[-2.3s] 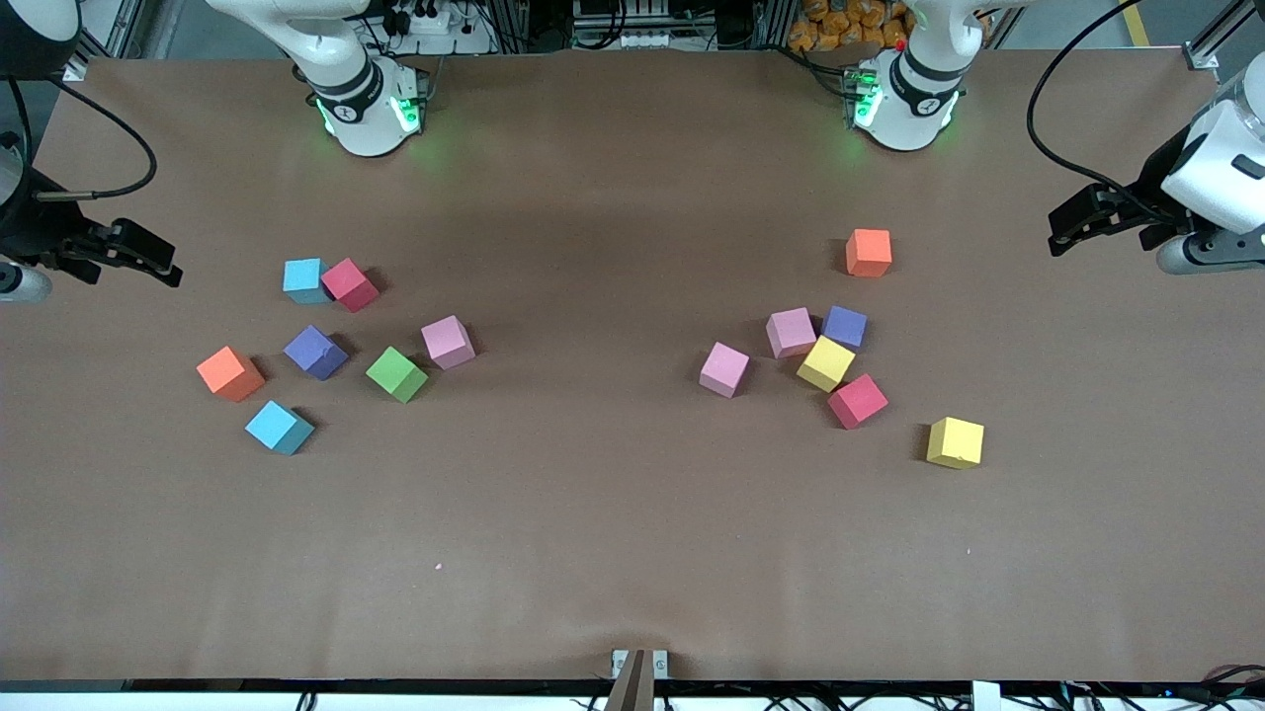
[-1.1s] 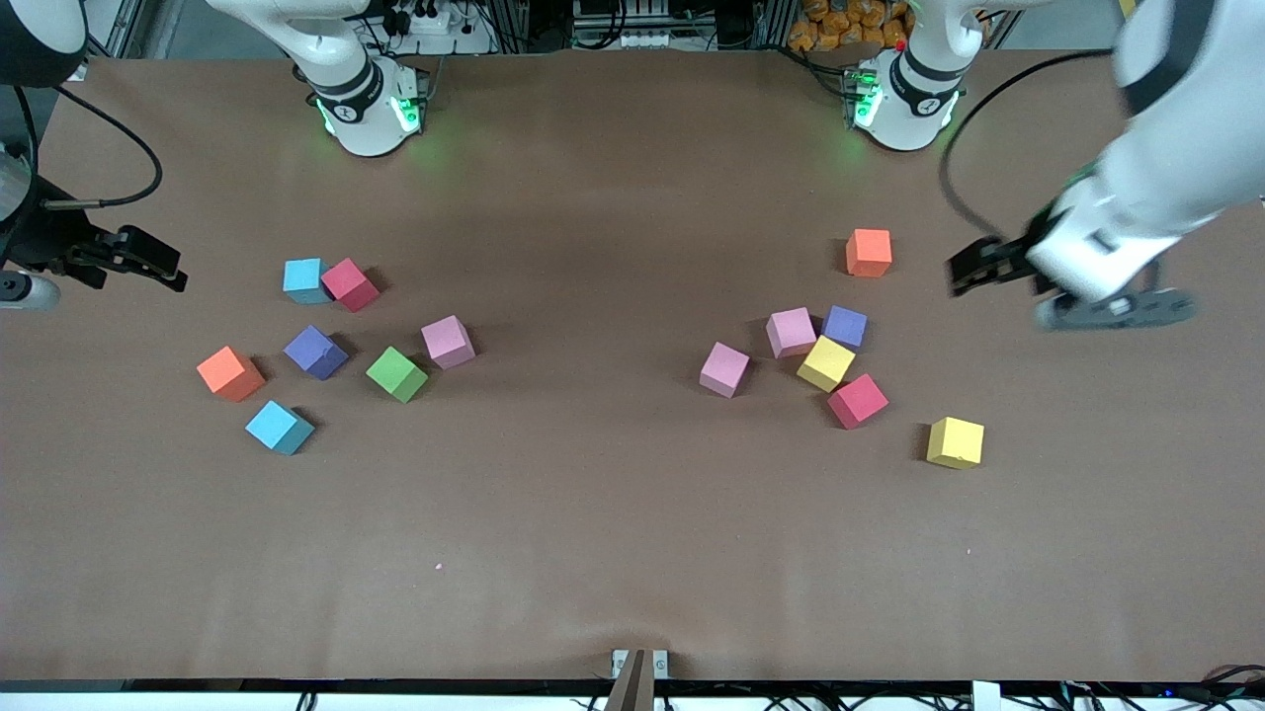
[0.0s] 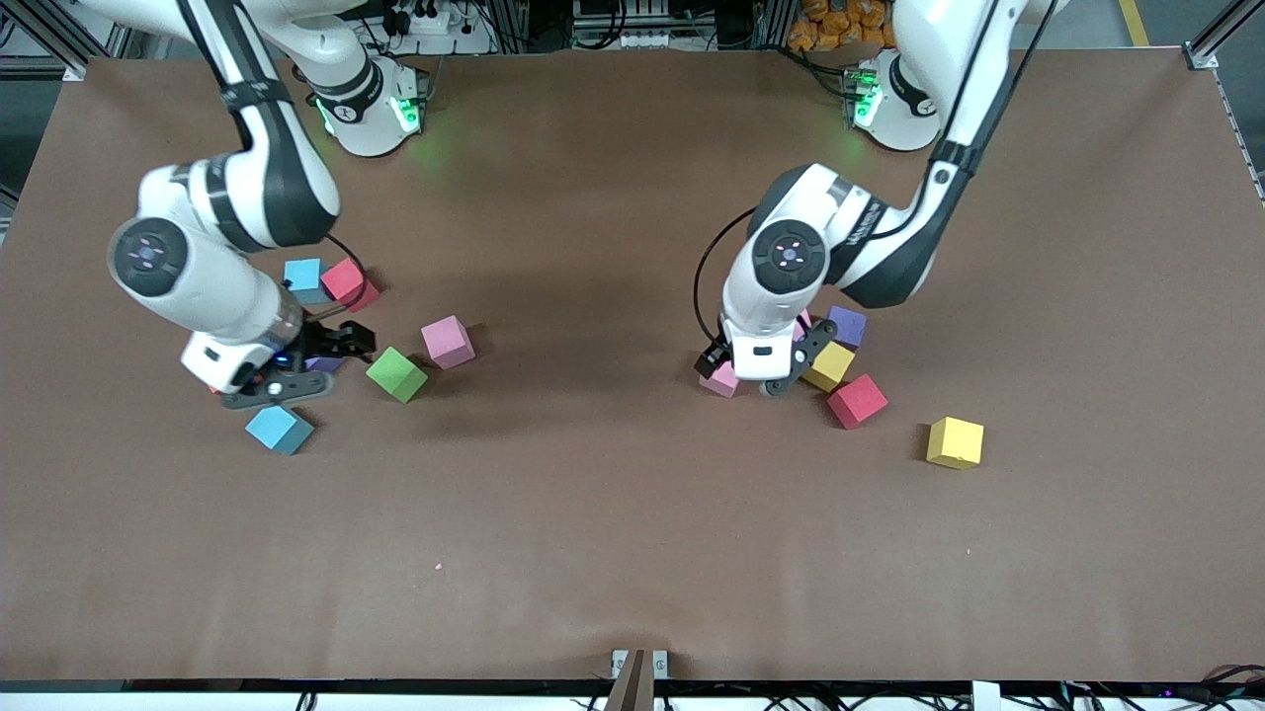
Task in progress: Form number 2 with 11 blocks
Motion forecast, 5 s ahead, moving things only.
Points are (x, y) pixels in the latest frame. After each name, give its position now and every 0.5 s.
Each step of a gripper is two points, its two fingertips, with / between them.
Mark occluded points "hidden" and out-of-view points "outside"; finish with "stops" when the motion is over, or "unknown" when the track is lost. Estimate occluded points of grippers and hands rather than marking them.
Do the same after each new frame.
pink block: (723, 369) (723, 369) (723, 369) (723, 369) (711, 360) (698, 351) (676, 306) (657, 277) (639, 248) (625, 224) (627, 223)
green block: (397, 373) (397, 373) (397, 373) (397, 373) (399, 375) (401, 377) (399, 379) (383, 372) (368, 365) (354, 356) (367, 338)
robot's left gripper: (712, 366)/(750, 325) (712, 369)/(742, 326) (714, 381)/(744, 339) (710, 385)/(738, 344) (713, 384)/(736, 351) (701, 367)/(722, 344) (653, 300)/(683, 291) (617, 250)/(646, 248) (607, 228)/(635, 230) (609, 217)/(637, 219) (614, 216)/(641, 216)
robot's right gripper: (308, 370)/(367, 357) (350, 384)/(399, 359) (356, 384)/(398, 350) (370, 383)/(408, 349) (384, 392)/(421, 356) (387, 399)/(422, 363) (393, 397)/(417, 373) (377, 385)/(401, 359) (357, 379)/(376, 349) (348, 374)/(365, 342) (361, 355)/(374, 321)

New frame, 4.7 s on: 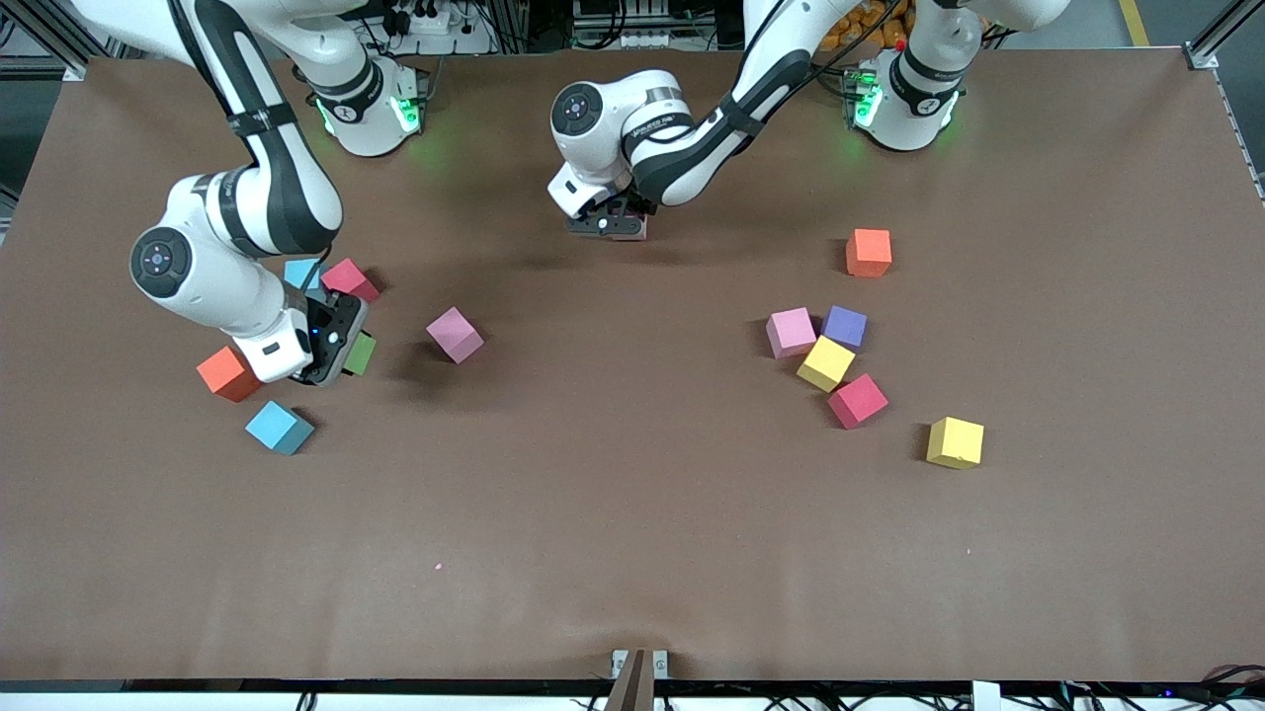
green block: (352, 352) (376, 330) (389, 322) (403, 317) (416, 312) (446, 294) (487, 268) (529, 248) (565, 237) (579, 227) (586, 224)
robot's left gripper: (612, 216)/(640, 217) (613, 217)/(640, 216) (612, 220)/(639, 220) (599, 221)/(645, 222) (592, 224)/(642, 223) (621, 262)/(674, 252) (676, 315)/(727, 292) (717, 338)/(768, 319) (734, 338)/(785, 325) (755, 338)/(807, 328) (770, 340)/(821, 329)
robot's right gripper: (348, 369)/(364, 337) (374, 348)/(386, 314) (388, 339)/(398, 305) (384, 342)/(393, 309) (407, 335)/(414, 302) (441, 317)/(445, 285) (486, 290)/(489, 259) (535, 264)/(539, 235) (572, 254)/(576, 227) (586, 238)/(590, 211) (592, 237)/(595, 211)

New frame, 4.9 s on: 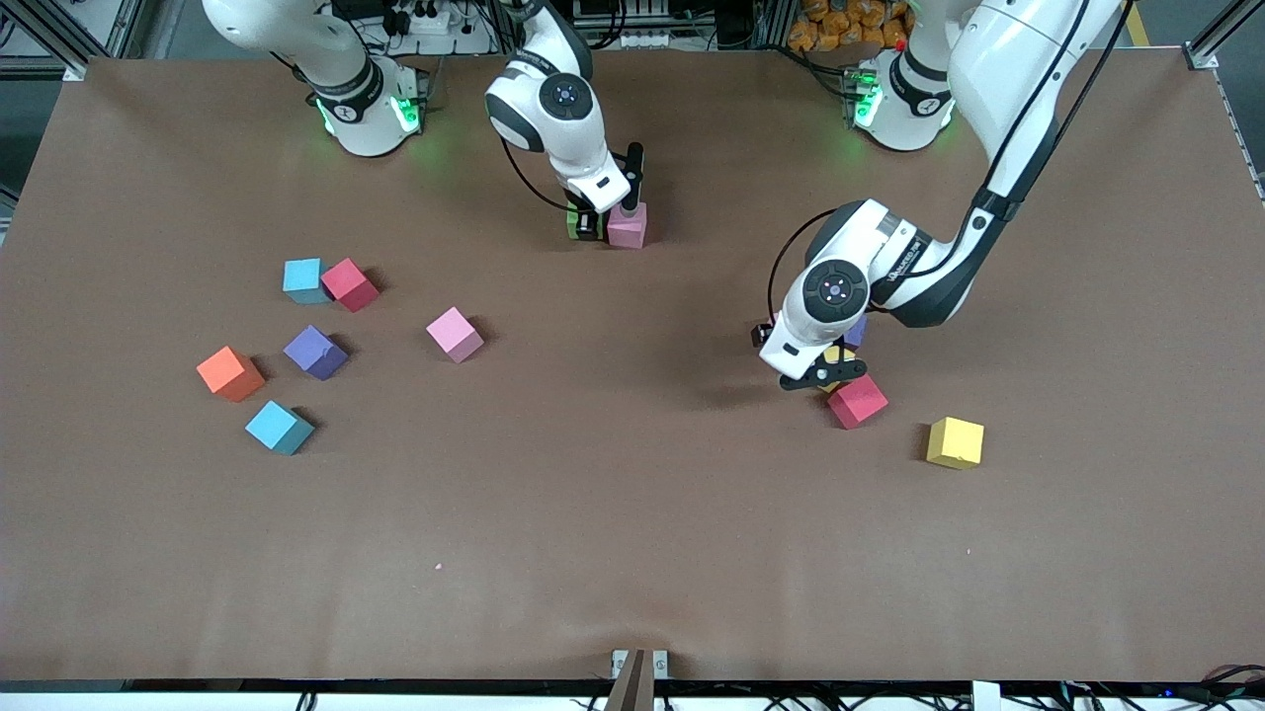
robot's left gripper: (770, 341)/(822, 331) (769, 336)/(821, 326) (771, 331)/(822, 321) (771, 330)/(822, 320) (770, 330)/(820, 320) (777, 330)/(811, 323) (781, 332)/(810, 326) (788, 313)/(817, 302) (773, 291)/(800, 274) (744, 260)/(770, 242) (725, 247)/(749, 229)
robot's right gripper: (592, 236)/(595, 210) (594, 239)/(597, 213) (595, 241)/(598, 216) (596, 242)/(599, 216) (597, 242)/(600, 217) (597, 244)/(601, 215) (599, 249)/(604, 207) (595, 237)/(600, 194) (551, 249)/(564, 204) (454, 311)/(479, 265) (408, 340)/(441, 297)

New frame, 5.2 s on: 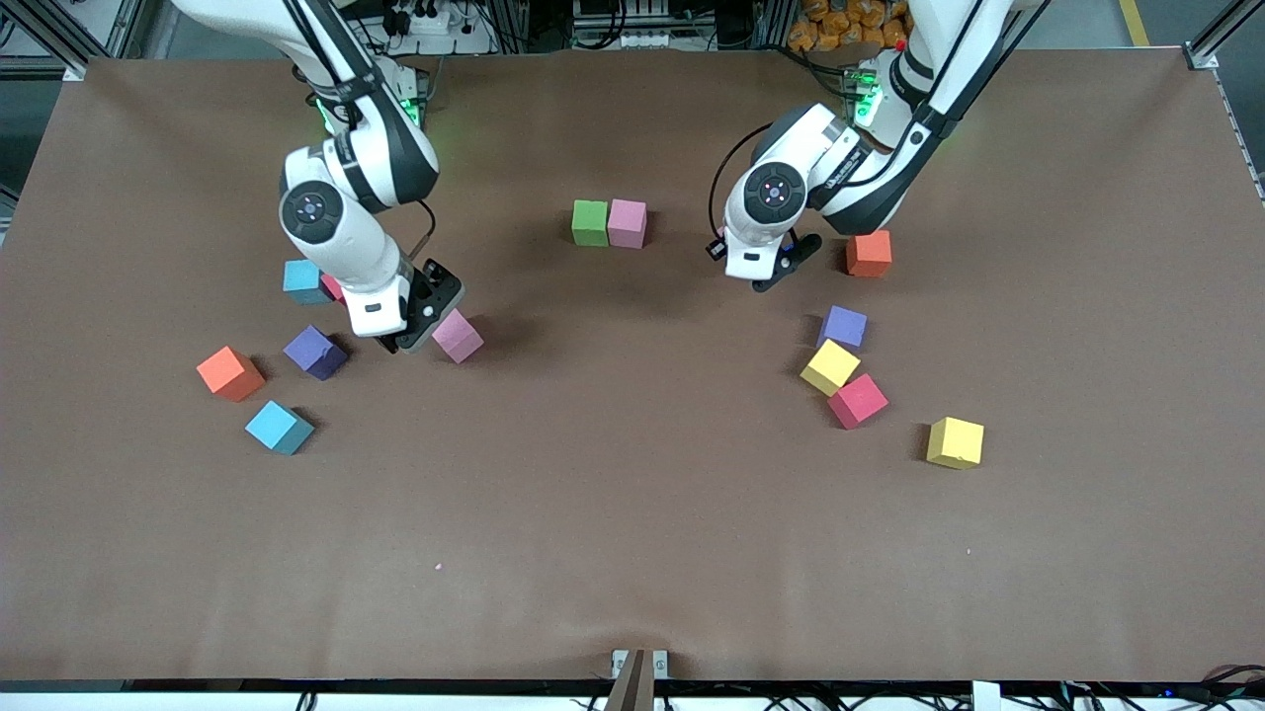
pink block: (741, 245) (718, 233) (704, 231) (692, 231) (684, 231) (678, 230) (673, 228) stops
robot's left gripper: (726, 246)/(749, 228) (706, 235)/(721, 212) (686, 230)/(696, 205) (683, 238)/(687, 211) (679, 241)/(681, 214) (673, 241)/(673, 215) (666, 240)/(666, 214) stops
robot's right gripper: (412, 343)/(447, 303) (430, 343)/(466, 306) (440, 351)/(474, 315) (437, 352)/(471, 318) (437, 352)/(466, 323) (442, 351)/(465, 328) (444, 348)/(465, 326) stops

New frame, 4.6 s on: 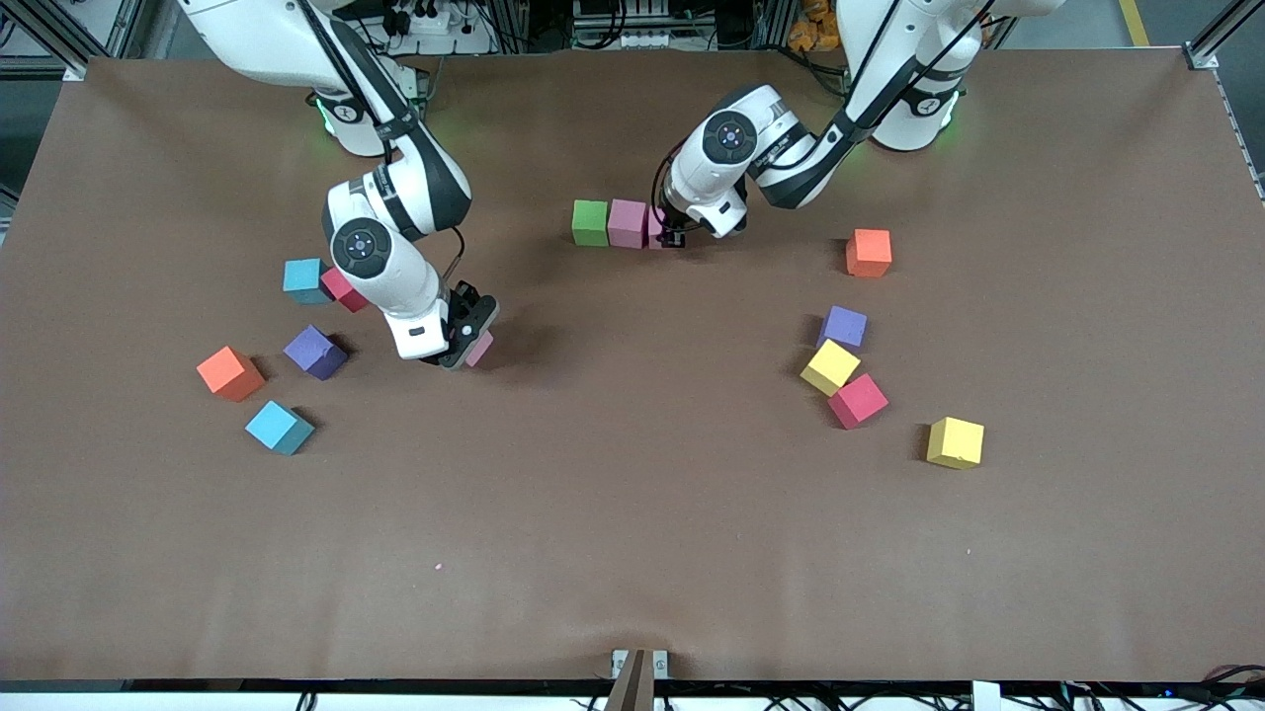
pink block: (468, 342) (468, 342) (468, 342) (469, 341) (478, 339) (505, 337) (536, 323) (585, 304) (635, 287) (652, 273) (650, 268)
robot's left gripper: (661, 239)/(660, 213) (659, 240)/(658, 213) (656, 241)/(655, 211) (656, 250)/(654, 204) (654, 255)/(653, 206) (688, 297)/(700, 247) (733, 338)/(763, 292) (787, 375)/(833, 343) (814, 386)/(864, 360) (827, 406)/(876, 383) (830, 405)/(879, 383)
robot's right gripper: (453, 351)/(470, 327) (453, 352)/(470, 327) (453, 352)/(470, 327) (453, 351)/(470, 327) (457, 350)/(474, 325) (488, 347)/(505, 322) (516, 331)/(538, 310) (570, 305)/(599, 295) (625, 285)/(654, 283) (635, 275)/(663, 274) (638, 268)/(665, 267)

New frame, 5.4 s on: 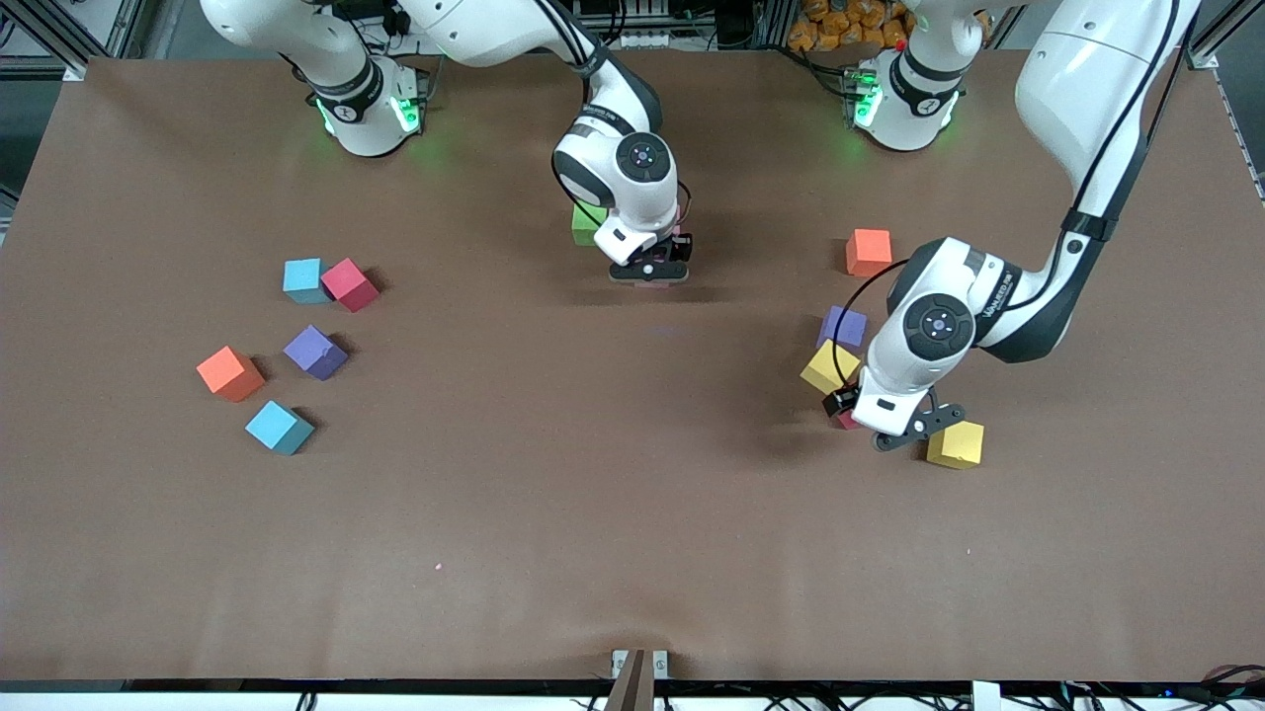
red block: (858, 401) (858, 401) (858, 401) (858, 402) (858, 403) (856, 404) (826, 409) (777, 389) (721, 355) (680, 325) (661, 310)
robot's left gripper: (840, 410)/(890, 389) (842, 416)/(890, 395) (843, 416)/(892, 395) (842, 417)/(888, 392) (838, 412)/(882, 389) (842, 408)/(871, 394) (811, 408)/(841, 398) (765, 394)/(797, 387) (698, 355)/(732, 351) (655, 328)/(686, 325) (643, 313)/(673, 311)
robot's right gripper: (637, 265)/(665, 265) (637, 265)/(665, 264) (631, 264)/(678, 263) (622, 259)/(674, 261) (544, 284)/(600, 284) (438, 332)/(494, 319) (374, 352)/(427, 332) (321, 365)/(372, 338) (302, 352)/(346, 319) (317, 313)/(357, 281) (328, 307)/(367, 275)

